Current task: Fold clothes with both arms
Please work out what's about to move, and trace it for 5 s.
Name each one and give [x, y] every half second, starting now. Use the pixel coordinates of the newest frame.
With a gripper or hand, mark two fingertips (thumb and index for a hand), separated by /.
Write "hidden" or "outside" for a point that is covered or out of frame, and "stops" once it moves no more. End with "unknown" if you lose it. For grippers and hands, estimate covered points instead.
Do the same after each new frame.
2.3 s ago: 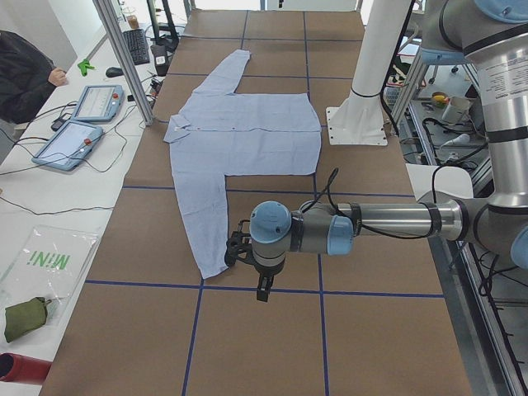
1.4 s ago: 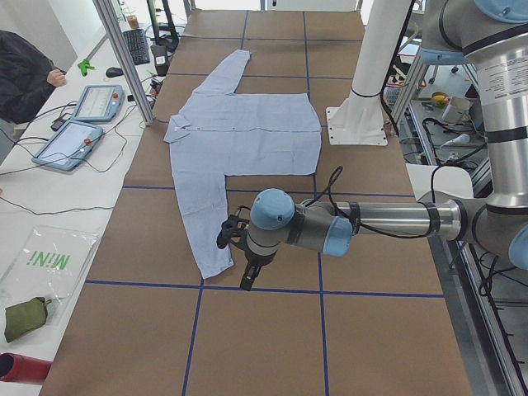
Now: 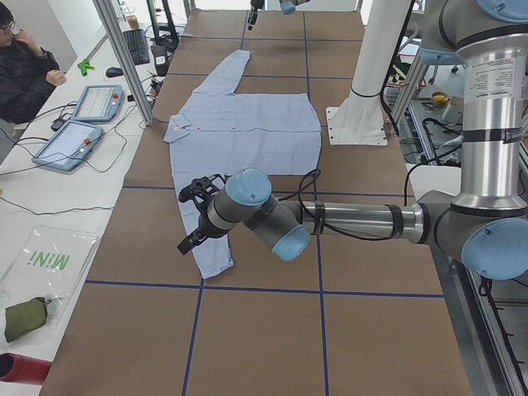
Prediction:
hand on the left: [62, 73]/[65, 78] [58, 69]/[62, 76] [54, 66]/[59, 73] [50, 63]/[56, 71] stops
hand on the right: [15, 36]/[17, 30] [28, 50]/[28, 50] [41, 63]/[39, 69] [54, 77]/[50, 89] stops
robot's right gripper: [250, 34]/[250, 28] [249, 50]/[250, 44] [248, 55]/[249, 50] [247, 56]/[248, 52] [246, 56]/[247, 54] [247, 55]/[247, 55] [241, 51]/[241, 51] [221, 55]/[221, 55] [213, 77]/[213, 77] [217, 96]/[217, 96] [223, 115]/[223, 115]

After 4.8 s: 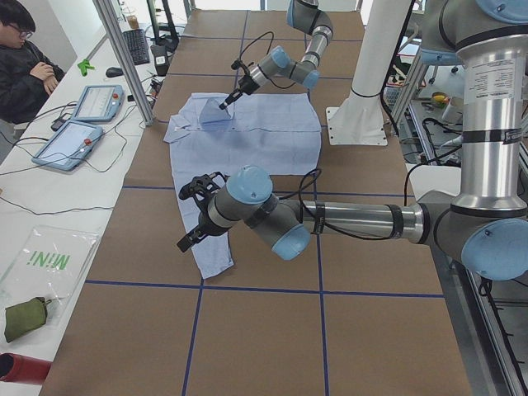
robot's left gripper: [184, 247]/[208, 230] [184, 247]/[208, 230] [184, 249]/[209, 231] [185, 253]/[209, 235] [195, 273]/[215, 252] [212, 280]/[225, 256] [220, 275]/[228, 252] [222, 272]/[227, 256] [224, 271]/[227, 259] [225, 257]/[225, 256] [217, 215]/[217, 215]
robot's right gripper: [221, 110]/[221, 110] [224, 124]/[225, 122] [225, 127]/[230, 118] [221, 114]/[227, 103] [228, 73]/[230, 63] [240, 49]/[239, 40] [247, 36]/[244, 28] stops

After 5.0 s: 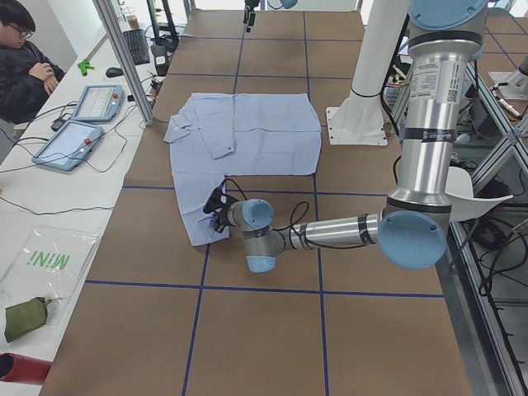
light blue shirt: [235, 147] [237, 141] [239, 137] [240, 136] stops
robot's left gripper: [218, 219]/[218, 219] [214, 161]/[214, 161] [217, 120]/[217, 119] [224, 100]/[224, 100] [233, 95]/[233, 95] [235, 97]/[238, 92] [241, 106]/[250, 92] [254, 118]/[264, 104] [277, 150]/[283, 134] [303, 167]/[304, 150] [306, 173]/[305, 161]
robot's right gripper: [248, 35]/[246, 27] [248, 35]/[245, 27] [248, 35]/[245, 27] [247, 35]/[245, 27] [247, 35]/[245, 27] [247, 36]/[245, 28] [250, 42]/[248, 35] [269, 62]/[269, 56] [292, 79]/[292, 72] stops

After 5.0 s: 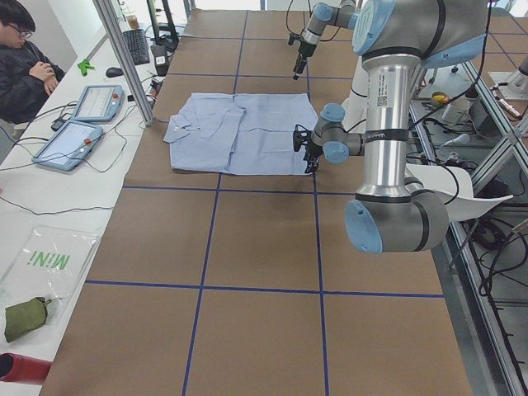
robot's left gripper: [306, 173]/[305, 161] [307, 175]/[306, 163] [308, 177]/[306, 166] [311, 177]/[310, 167] [312, 174]/[311, 168] [312, 169]/[312, 169] [312, 166]/[312, 165] stops
robot's right gripper: [295, 81]/[295, 74] [295, 81]/[295, 74] [295, 81]/[295, 74] [295, 82]/[295, 74] [295, 82]/[295, 74] [296, 82]/[296, 74] [303, 88]/[303, 81] [307, 96]/[307, 89] [307, 97]/[307, 92] stops

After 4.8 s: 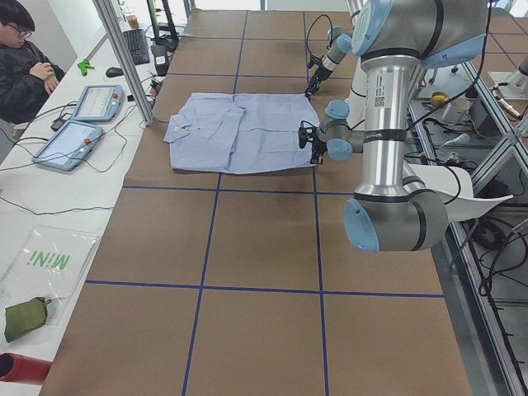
light blue shirt: [243, 133] [243, 132] [242, 132] [242, 131] [242, 131] [242, 131] [244, 129] [247, 126] [250, 123] [248, 127] [246, 130]
hand on the left: [48, 66]/[54, 74] [49, 66]/[55, 74] [49, 67]/[55, 76] [49, 69]/[56, 80] [52, 71]/[58, 80] [54, 72]/[60, 81] [55, 74]/[60, 82] [55, 75]/[60, 82] [56, 76]/[60, 83] [55, 74]/[60, 81] [55, 72]/[60, 79]
robot's left gripper: [312, 163]/[312, 163] [312, 163]/[312, 163] [313, 158]/[312, 158] [313, 157]/[313, 157] [313, 157]/[313, 157] [313, 157]/[313, 157] [313, 157]/[313, 156] [313, 153]/[313, 153] [325, 126]/[325, 126] [321, 110]/[321, 110] [278, 122]/[278, 122]
robot's right gripper: [307, 99]/[306, 94] [306, 97]/[306, 97] [306, 93]/[306, 93] [304, 93]/[304, 93] [303, 98]/[303, 92] [303, 99]/[303, 94] [303, 98]/[303, 97] [302, 93]/[302, 93] [309, 72]/[309, 71] [305, 53]/[306, 53] [279, 51]/[279, 51]

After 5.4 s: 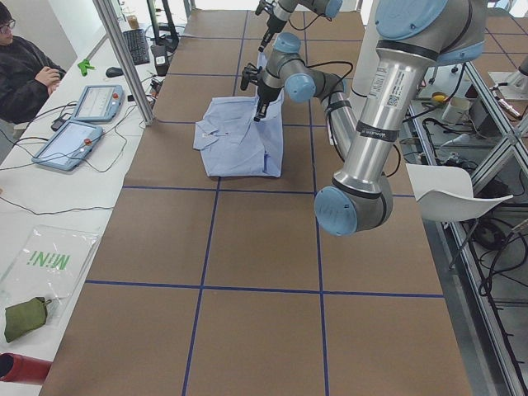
light blue shirt: [244, 133] [242, 133] [240, 134] [238, 134] [237, 133] [236, 133] [235, 134] [234, 136] stops
robot's left gripper: [252, 120]/[252, 119] [227, 126]/[227, 126] [212, 152]/[212, 152] [209, 159]/[209, 159] [206, 157]/[206, 157] [204, 159]/[204, 159] [201, 162]/[202, 162] [197, 162]/[203, 154] [215, 166]/[226, 151] [247, 180]/[255, 163] [260, 182]/[265, 166]
robot's right gripper: [256, 55]/[256, 55] [236, 67]/[236, 67] [228, 80]/[228, 80] [222, 83]/[222, 83] [219, 83]/[219, 83] [215, 85]/[216, 85] [212, 86]/[213, 85] [210, 86]/[214, 78] [217, 79]/[222, 71] stops

